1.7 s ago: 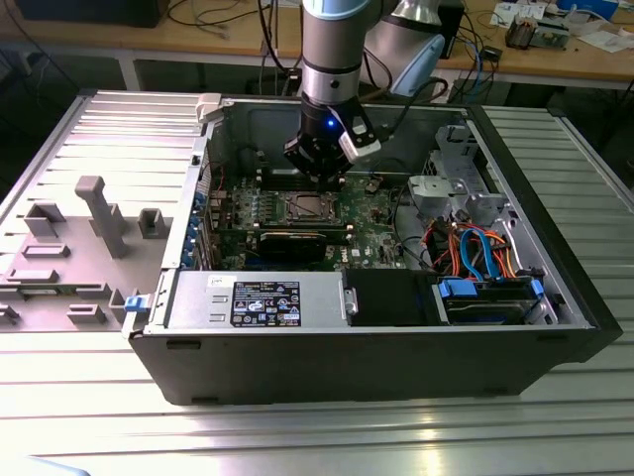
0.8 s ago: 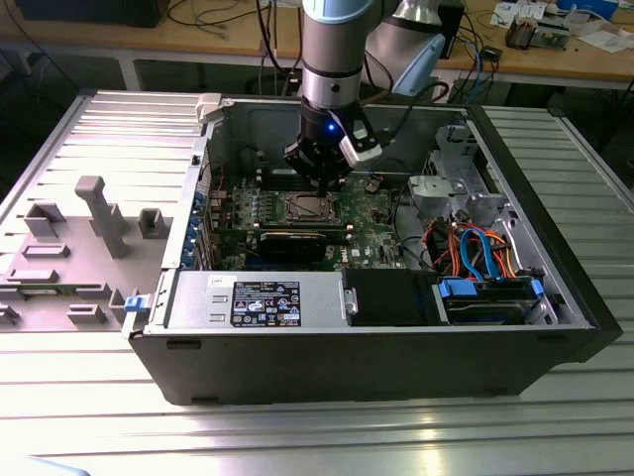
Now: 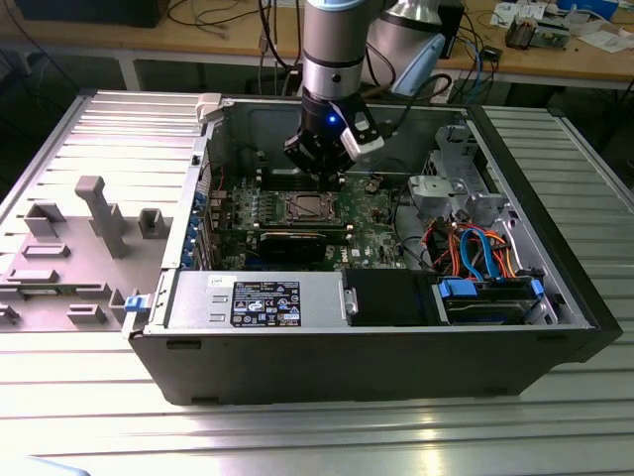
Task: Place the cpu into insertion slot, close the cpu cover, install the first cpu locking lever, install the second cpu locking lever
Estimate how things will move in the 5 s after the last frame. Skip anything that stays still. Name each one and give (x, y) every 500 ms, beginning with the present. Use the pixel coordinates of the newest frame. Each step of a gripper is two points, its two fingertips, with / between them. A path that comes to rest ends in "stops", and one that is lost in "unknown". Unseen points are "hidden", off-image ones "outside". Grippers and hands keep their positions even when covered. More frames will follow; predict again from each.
gripper: (322, 189)/(322, 189) (323, 191)/(322, 191) (323, 196)/(323, 196) (323, 202)/(323, 202) (323, 201)/(323, 201) (324, 206)/(323, 206) (314, 211)/(314, 211) (305, 215)/(305, 215) (298, 215)/(298, 215) stops

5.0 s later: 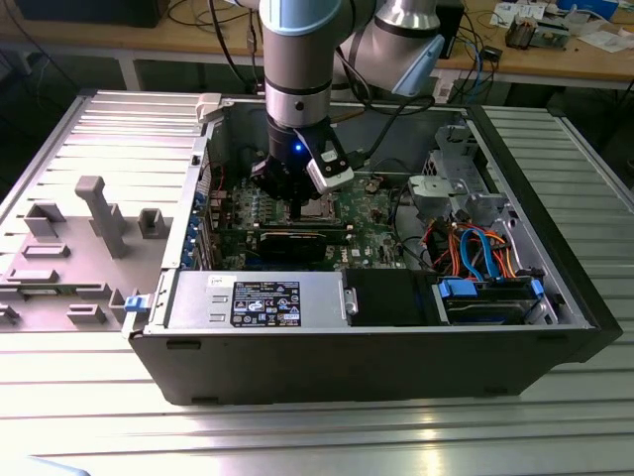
gripper: (296, 215)/(296, 215) (296, 215)/(296, 215) (296, 214)/(296, 214) (295, 215)/(295, 215) (294, 216)/(294, 216) (293, 216)/(292, 216) (291, 218)/(291, 218) (289, 219)/(289, 219) stops

